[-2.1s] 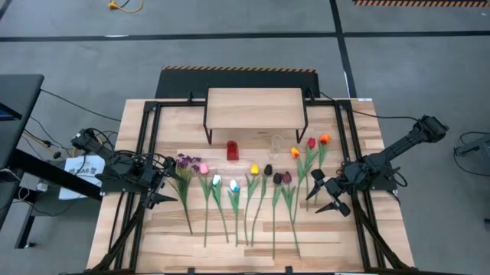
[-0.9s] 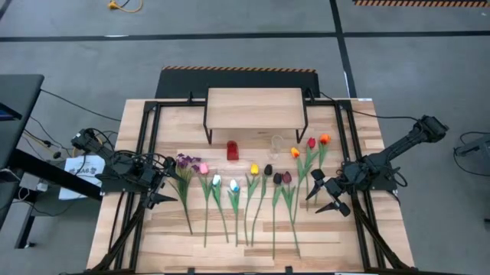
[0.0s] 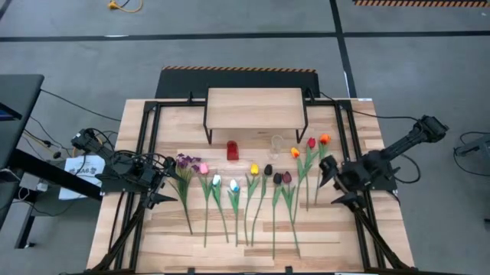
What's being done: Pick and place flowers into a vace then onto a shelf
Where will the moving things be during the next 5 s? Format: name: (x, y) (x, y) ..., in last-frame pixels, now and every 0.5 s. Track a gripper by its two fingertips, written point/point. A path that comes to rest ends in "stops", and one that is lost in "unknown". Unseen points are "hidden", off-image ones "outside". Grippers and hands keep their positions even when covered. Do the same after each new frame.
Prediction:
robot's right gripper: (331, 202)/(321, 187) (336, 199)/(328, 182) (318, 178)/(315, 161) (302, 157)/(306, 144) (303, 160)/(307, 149) (297, 170)/(303, 159) (296, 186)/(301, 177) (290, 190)/(297, 182) (287, 189)/(295, 183) stops

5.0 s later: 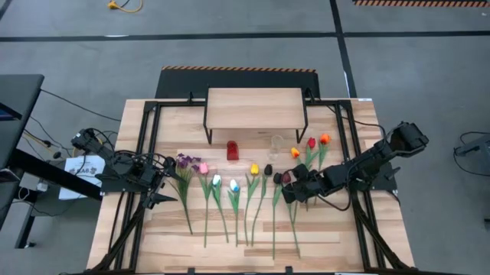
dark burgundy tulip: (290, 205) (294, 206) (298, 207) (302, 207) (306, 203) (299, 192) (281, 170) (279, 141) (289, 110) (302, 99) (308, 110)
robot's right gripper: (284, 189)/(293, 184) (288, 187)/(292, 185) (289, 186)/(290, 186) (288, 187)/(289, 187) (292, 182)/(292, 182) (285, 178)/(285, 178) (266, 155)/(266, 155) (268, 126)/(269, 125) (290, 92)/(291, 91) (307, 80)/(307, 79) (313, 103)/(314, 102)

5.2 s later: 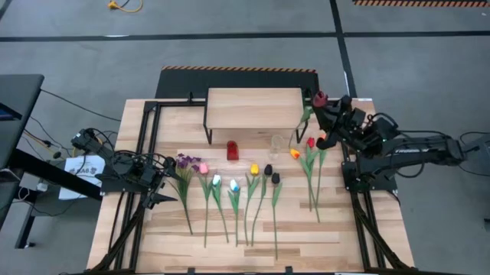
dark burgundy tulip: (308, 115) (301, 114) (294, 113) (288, 117) (282, 123) (276, 128) (278, 123) (281, 117) stops
robot's right gripper: (313, 104)/(313, 104) (307, 101)/(308, 101) (300, 99)/(300, 99) (292, 108)/(293, 106) (284, 118)/(287, 112) (280, 126)/(286, 117) (280, 129)/(287, 119) (281, 142)/(287, 132) (288, 163)/(292, 154) (300, 167)/(306, 158) (300, 169)/(307, 160)

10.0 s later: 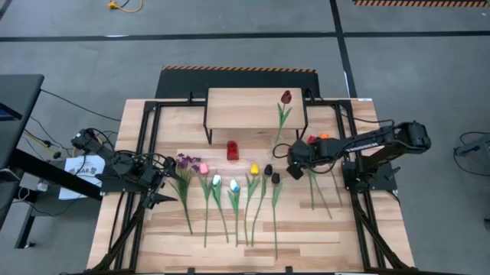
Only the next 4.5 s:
yellow-orange tulip: (312, 179) (294, 179) (276, 179) (269, 169) (277, 145) (285, 121) (285, 111) (285, 110) (284, 112) (282, 117)
robot's right gripper: (301, 159)/(301, 159) (298, 169)/(299, 169) (272, 178)/(272, 178) (253, 152)/(253, 152) (272, 129)/(272, 128) (288, 109)/(289, 109) (289, 95)/(290, 95) (287, 96)/(287, 96) (285, 99)/(287, 97) (283, 104)/(285, 101)

